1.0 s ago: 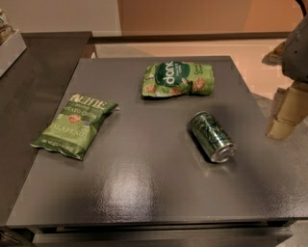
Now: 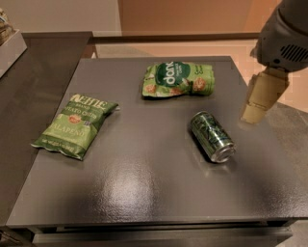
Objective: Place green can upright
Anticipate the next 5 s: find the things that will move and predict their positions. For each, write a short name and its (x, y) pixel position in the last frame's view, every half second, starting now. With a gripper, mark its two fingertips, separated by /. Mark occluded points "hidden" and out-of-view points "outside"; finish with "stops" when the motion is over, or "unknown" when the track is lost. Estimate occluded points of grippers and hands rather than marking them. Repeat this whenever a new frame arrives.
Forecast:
green can: (212, 137) (212, 137) (212, 137) (212, 137) (212, 137) (212, 137) (212, 137) (214, 137) (217, 137) (214, 124) (211, 114)
robot gripper: (246, 126)/(251, 54) (215, 124)/(243, 58) (199, 128)/(244, 67) (190, 132)/(254, 85) (183, 132)/(258, 102) (178, 133)/(258, 115) (180, 138)/(251, 124) (187, 142)/(243, 130) (197, 142)/(235, 135) (195, 129)/(229, 120) (192, 119)/(222, 108)

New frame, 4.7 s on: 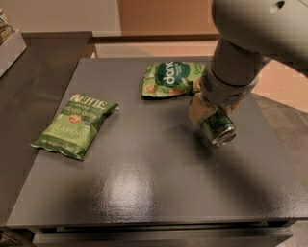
green can: (213, 120) (211, 111) (211, 107) (214, 104) (211, 97) (210, 94) (209, 97) (208, 104) (208, 110) (210, 114) (211, 115)
robot gripper: (194, 125)/(227, 115) (191, 117)/(219, 104) (191, 112)/(215, 97) (195, 107)/(214, 91) (194, 98)/(209, 84) (194, 97)/(209, 81) (194, 102)/(209, 84) (194, 112)/(208, 89) (194, 117)/(210, 94) (195, 120)/(212, 98) (196, 120)/(213, 99)

